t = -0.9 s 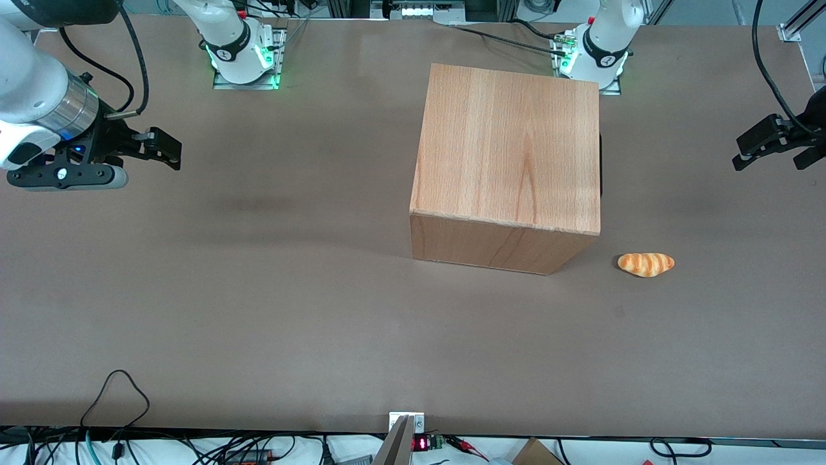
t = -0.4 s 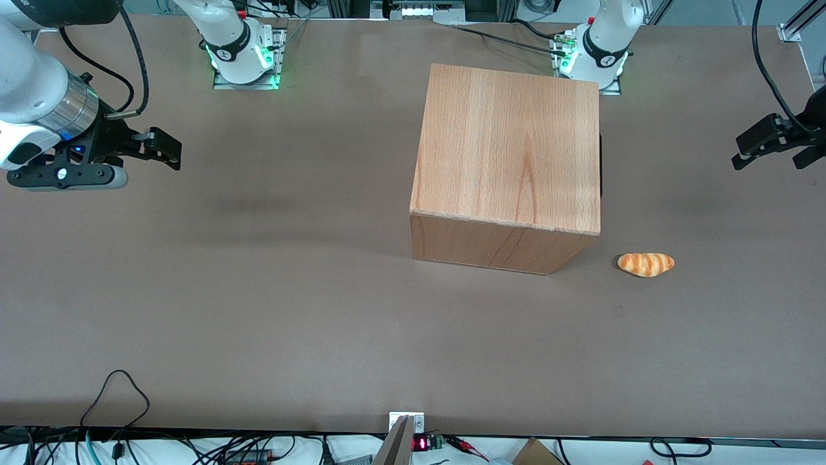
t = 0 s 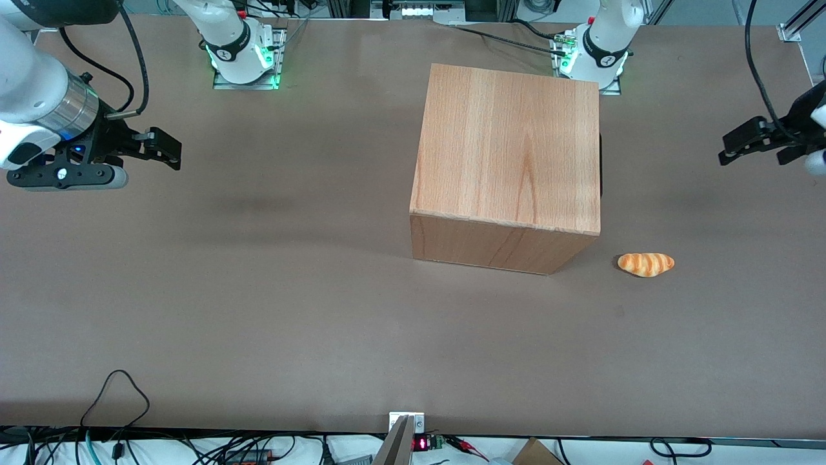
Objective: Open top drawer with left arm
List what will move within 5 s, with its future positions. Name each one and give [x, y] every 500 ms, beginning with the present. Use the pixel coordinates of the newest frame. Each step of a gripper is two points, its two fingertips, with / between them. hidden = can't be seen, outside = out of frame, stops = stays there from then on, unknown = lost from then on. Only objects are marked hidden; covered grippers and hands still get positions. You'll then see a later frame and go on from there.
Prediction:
wooden top drawer: [530, 169] [530, 169] [530, 169] [530, 169] [530, 169] [535, 170] [542, 171] [572, 173] [598, 175] [623, 178] [636, 180]
right gripper: [724, 139]/[720, 160] [666, 154]/[659, 169] [625, 161]/[619, 173] [610, 164]/[605, 173] [603, 165]/[599, 171] [604, 169]/[601, 174] [608, 173]/[605, 177] [637, 180]/[635, 184] [666, 185]/[663, 188] [692, 190]/[690, 192] [709, 190]/[706, 194]

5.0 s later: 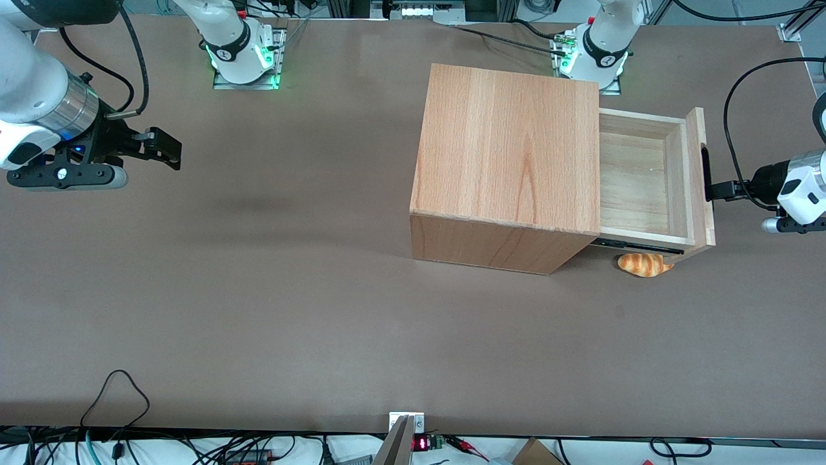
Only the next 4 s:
right gripper: [709, 190]/[706, 194] [714, 190]/[708, 195] [734, 183]/[723, 192] [754, 177]/[739, 190] [767, 170]/[753, 186] [750, 163]/[741, 182] [746, 140]/[740, 162] [742, 123]/[738, 146] [733, 121]/[731, 145]

